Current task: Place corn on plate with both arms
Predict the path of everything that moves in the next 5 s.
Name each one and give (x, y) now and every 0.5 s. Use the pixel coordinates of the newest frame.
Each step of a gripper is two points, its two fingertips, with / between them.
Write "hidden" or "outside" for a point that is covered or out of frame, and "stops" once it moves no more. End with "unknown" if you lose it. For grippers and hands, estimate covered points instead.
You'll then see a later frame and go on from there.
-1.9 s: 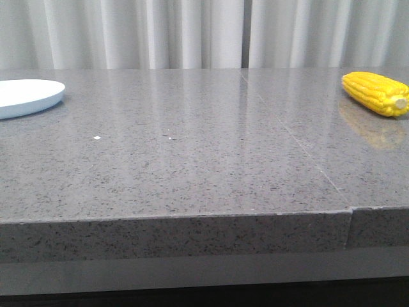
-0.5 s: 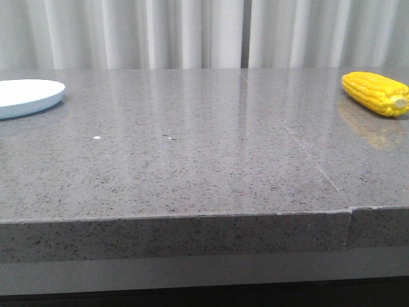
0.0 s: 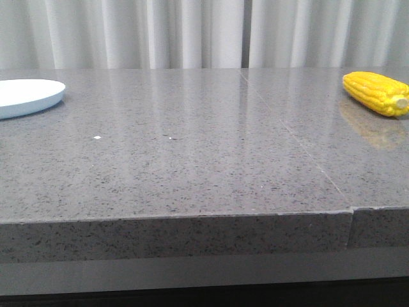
light blue plate: (5, 98) (5, 98) (5, 98) (5, 98) (5, 98) (5, 98) (6, 101) (5, 92) (77, 49) (155, 89) (185, 115)
robot's left gripper: outside outside outside outside outside outside outside outside (6, 12)/(7, 11) (120, 72)/(121, 71) (119, 93)/(140, 85)

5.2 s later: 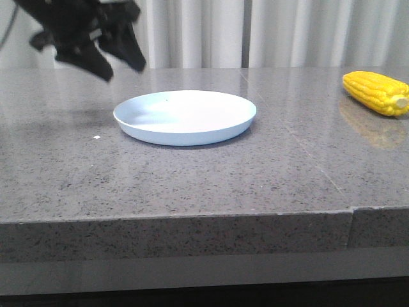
yellow corn cob: (376, 93) (376, 93) (376, 93) (376, 93) (376, 93) (376, 93) (378, 93) (332, 61) (244, 46) (200, 79) (195, 101)
robot's left gripper: (111, 67)/(135, 58) outside outside outside outside outside stops
robot's right gripper: outside outside outside outside outside (385, 54)/outside (353, 88)/(386, 89) (338, 47)/(365, 48) (203, 30)/(232, 39) (174, 89)/(205, 99) (188, 25)/(231, 38)

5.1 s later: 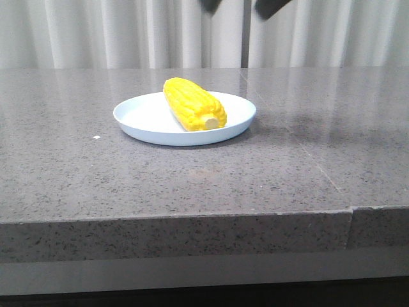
robot's right gripper: outside/(256, 10) outside outside outside outside outside outside outside outside outside outside

